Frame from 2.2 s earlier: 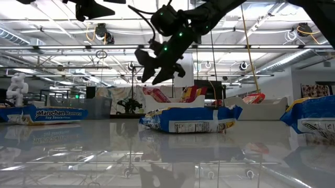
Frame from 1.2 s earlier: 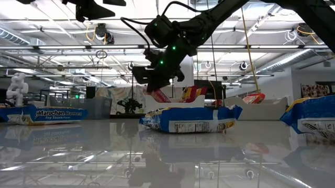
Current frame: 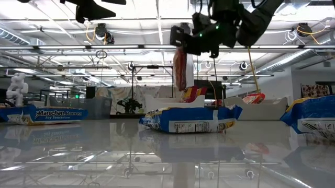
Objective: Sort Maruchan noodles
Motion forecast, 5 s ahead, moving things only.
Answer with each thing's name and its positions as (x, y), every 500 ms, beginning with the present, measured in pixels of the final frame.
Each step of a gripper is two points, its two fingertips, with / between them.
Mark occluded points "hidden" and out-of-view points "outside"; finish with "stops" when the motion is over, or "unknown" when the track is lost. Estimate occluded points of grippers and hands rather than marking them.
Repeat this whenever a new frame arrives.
red ramen packet: (180, 69) (182, 50) (179, 47) (177, 49) (177, 54) (175, 65) (174, 77) (174, 88) (175, 93) stops
robot's left gripper: (116, 14)/(126, 3) (149, 40)/(152, 28) (164, 51)/(165, 44) (187, 63)/(189, 60) (183, 67)/(185, 66) (174, 77)/(177, 77) (169, 84)/(172, 84) (169, 91)/(172, 90) (166, 95)/(168, 94) (151, 86)/(153, 84) (150, 83)/(152, 81)
robot's right gripper: (181, 51)/(181, 51) (181, 31)/(181, 31) (180, 25)/(180, 25) (176, 24)/(176, 24) (177, 32)/(177, 32) (182, 49)/(182, 49) (178, 65)/(178, 65) (183, 73)/(183, 73) (183, 86)/(183, 86) (178, 74)/(182, 77) (177, 63)/(185, 66)

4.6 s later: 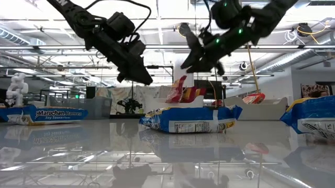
red ramen packet: (175, 93) (175, 93) (173, 96) (170, 96) (169, 96) (170, 98) (170, 89) (170, 76) (169, 86) (169, 96) (168, 99)
white plastic bin: (174, 109) (174, 109) (173, 109) (173, 109) (173, 109) (173, 109) (170, 109) (169, 109) (167, 109) stops
robot's left gripper: (150, 84)/(152, 82) (149, 83)/(151, 81) (149, 83)/(151, 81) (150, 82)/(152, 80) (152, 80)/(154, 78) (152, 80)/(154, 78) (152, 80)/(154, 78) (150, 54)/(151, 51) (143, 55)/(145, 52) stops
robot's right gripper: (181, 68)/(186, 72) (177, 67)/(185, 70) (180, 89)/(187, 92) (171, 84)/(178, 89) (172, 85)/(179, 90) (177, 94)/(179, 95) (174, 73)/(174, 73) (174, 56)/(174, 56) (175, 68)/(175, 68) (182, 83)/(182, 83) (180, 88)/(180, 88)

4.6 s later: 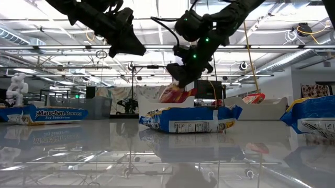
robot's left gripper: (144, 54)/(146, 51) (144, 54)/(146, 51) (144, 55)/(146, 51) (141, 58)/(143, 55) (144, 49)/(145, 45) (142, 45)/(144, 40) (137, 28)/(137, 22) (142, 40)/(144, 32) (132, 95)/(142, 85) (139, 116)/(145, 115) (147, 121)/(147, 130)
robot's right gripper: (181, 86)/(181, 86) (179, 88)/(179, 88) (176, 86)/(178, 86) (189, 57)/(191, 58) (225, 80)/(225, 82) (225, 72)/(224, 75) (231, 79)/(229, 80) (222, 84)/(220, 86) (223, 82)/(221, 84) (237, 85)/(232, 88) (252, 95)/(247, 98)

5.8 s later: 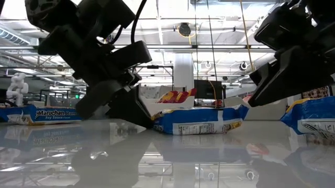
blue soy sauce ramen packet: (198, 121) (188, 114) (161, 89) (150, 56) (149, 46) (153, 53) (146, 57) (152, 58) (160, 52) (156, 51) (153, 49)
robot's left gripper: (152, 128)/(151, 130) (152, 98)/(152, 98) (149, 56)/(149, 56) (147, 22)/(147, 22) (146, 13)/(146, 14) (150, 19)/(150, 19) (145, 21)/(145, 21) (150, 28)/(150, 28) (156, 22)/(156, 22) (153, 18)/(153, 18) (150, 17)/(150, 17)
robot's right gripper: (259, 99)/(253, 101) (243, 100)/(242, 102) (235, 70)/(232, 82) (229, 24)/(223, 44) (218, 40)/(215, 53) (194, 31)/(195, 43) (190, 18)/(190, 31) outside/(192, 13) (174, 12)/(180, 26) outside/(186, 4) outside/(186, 0)

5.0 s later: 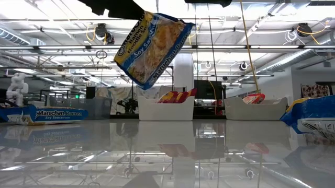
blue soy sauce ramen packet: (153, 49) (157, 48) (162, 50) (162, 52) (161, 53) (161, 53) (161, 53) (161, 53) (161, 53) (160, 52) (159, 51)
robot's left gripper: (150, 17)/(150, 17) (152, 19)/(152, 19) (156, 23)/(156, 23) (156, 23)/(156, 23) (158, 22)/(158, 22) (158, 21)/(158, 21) (158, 20)/(158, 20) (158, 20)/(158, 20) (158, 20)/(158, 20) (153, 15)/(158, 10) (136, 13)/outside
robot's right gripper: outside/(186, 0) (186, 18)/(188, 30) (179, 18)/(183, 35) (172, 36)/(175, 49) (173, 42)/(175, 49) (173, 43)/(175, 49) (173, 42)/(175, 47) (173, 42)/(175, 47) (173, 43)/(175, 48) (173, 42)/(175, 46) (173, 41)/(174, 46)

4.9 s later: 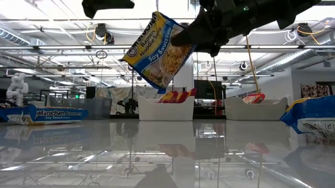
blue soy sauce ramen packet: (160, 52) (157, 45) (155, 40) (155, 39) (155, 40) (156, 38) (153, 25) (150, 9) (120, 24) (93, 48) (85, 63)
robot's left gripper: (136, 6)/outside (141, 24)/(144, 11) (144, 19)/(146, 0) (143, 46)/(147, 31) (149, 44)/(152, 36) (151, 41)/(153, 37) (156, 21)/(158, 15) (144, 12)/(148, 7) (118, 23)/(122, 20) (89, 48)/(95, 47) (80, 64)/(85, 65)
robot's right gripper: (173, 43)/(175, 47) (171, 29)/(171, 35) (172, 29)/(171, 35) (172, 29)/(171, 34) (172, 29)/(171, 34) (171, 31)/(172, 37) (198, 15)/(197, 25) (234, 10)/(229, 24) (249, 13)/(243, 26) (249, 13)/(243, 26) (247, 9)/(241, 24)

